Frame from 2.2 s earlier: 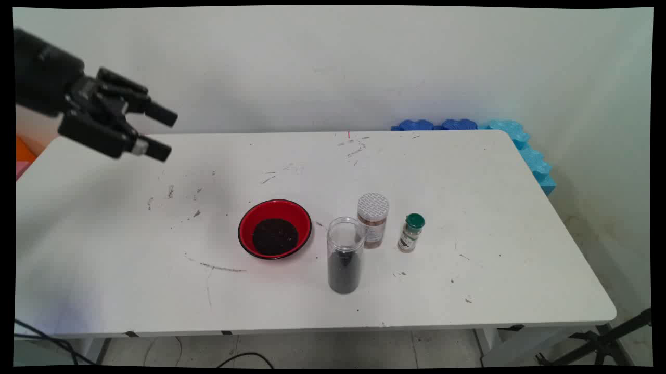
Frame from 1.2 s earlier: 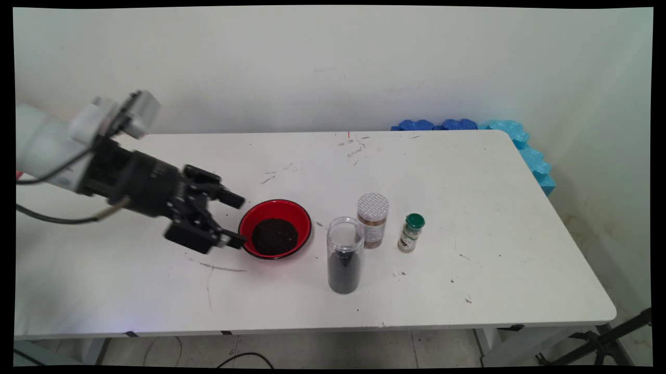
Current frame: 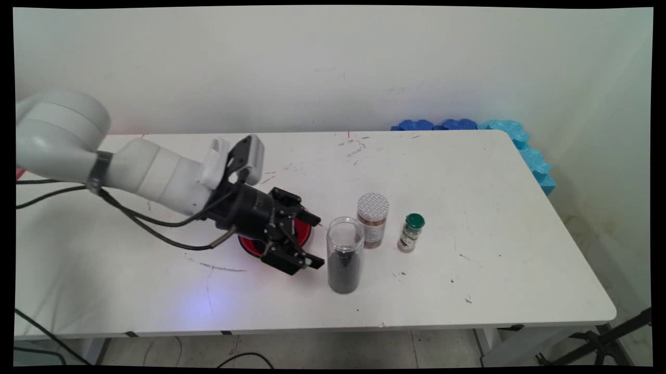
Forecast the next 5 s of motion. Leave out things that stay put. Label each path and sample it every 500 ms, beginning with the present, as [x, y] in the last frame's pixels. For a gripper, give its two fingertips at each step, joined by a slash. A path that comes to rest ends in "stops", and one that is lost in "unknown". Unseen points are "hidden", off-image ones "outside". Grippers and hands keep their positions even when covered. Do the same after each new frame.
tall clear jar of black grains: [344, 256] [344, 256] [344, 256] [344, 254] [338, 245] [320, 226] [289, 207] [259, 207] [244, 211] [234, 219] [231, 231]
black two-finger gripper: [323, 264]/[319, 221] [333, 264]/[329, 224] [344, 265]/[339, 227] [350, 263]/[344, 229] [343, 253]/[338, 221] [322, 230]/[320, 199] [292, 209]/[290, 180] [259, 202]/[262, 176] [245, 199]/[246, 180] [238, 200]/[236, 190] [239, 207]/[229, 206]

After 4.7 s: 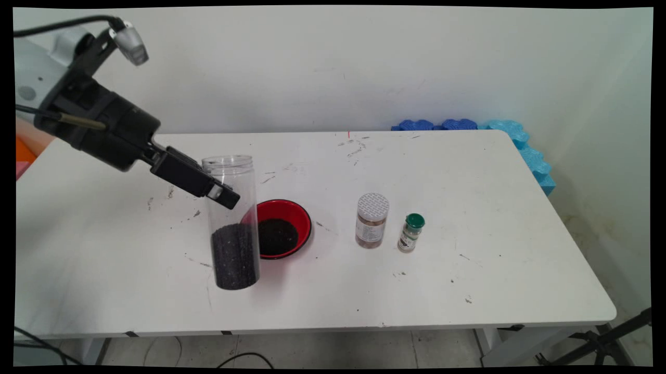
tall clear jar of black grains: [232, 222] [231, 235] [236, 241] [250, 240] [264, 239] [274, 239] [283, 233] [292, 224] [296, 216] [300, 209] [304, 202]
black two-finger gripper: [237, 202]/[233, 195] [240, 210]/[228, 211] [243, 210]/[224, 222] [254, 206]/[228, 227] [263, 203]/[236, 229] [272, 204]/[244, 232] [280, 201]/[251, 231] [285, 196]/[256, 227] [288, 190]/[260, 222] [290, 185]/[264, 218] [292, 180]/[268, 213]

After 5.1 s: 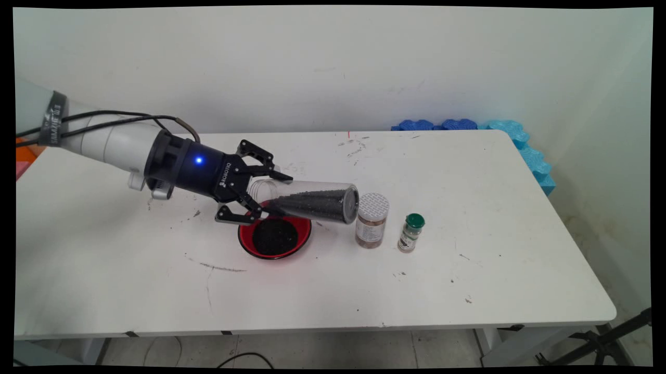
tall clear jar of black grains: [305, 201] [306, 194] [308, 188] [310, 182] [312, 176] [314, 174] [313, 175] [307, 185] [298, 192] [290, 195] [289, 190]
black two-finger gripper: [292, 180]/[268, 213] [293, 176]/[270, 209] [293, 172]/[272, 206] [294, 168]/[275, 202] [296, 164]/[277, 198] [297, 162]/[279, 195] [297, 163]/[279, 197] [295, 166]/[273, 202] [290, 167]/[267, 200] [285, 166]/[264, 196] [286, 160]/[267, 185]

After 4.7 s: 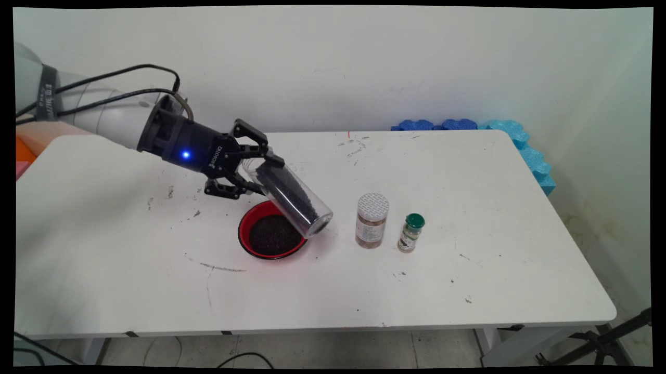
tall clear jar of black grains: [287, 195] [290, 186] [293, 177] [296, 169] [300, 174] [304, 179] [304, 186] [305, 194] [309, 199] [319, 212] [326, 226]
black two-finger gripper: [283, 164]/[264, 193] [288, 157]/[270, 178] [293, 149]/[276, 163] [298, 143]/[282, 150] [303, 157]/[292, 150] [307, 171]/[300, 152] [307, 184]/[304, 159] [307, 197]/[307, 167] [312, 204]/[311, 173] [322, 216]/[319, 187] [330, 231]/[325, 203]

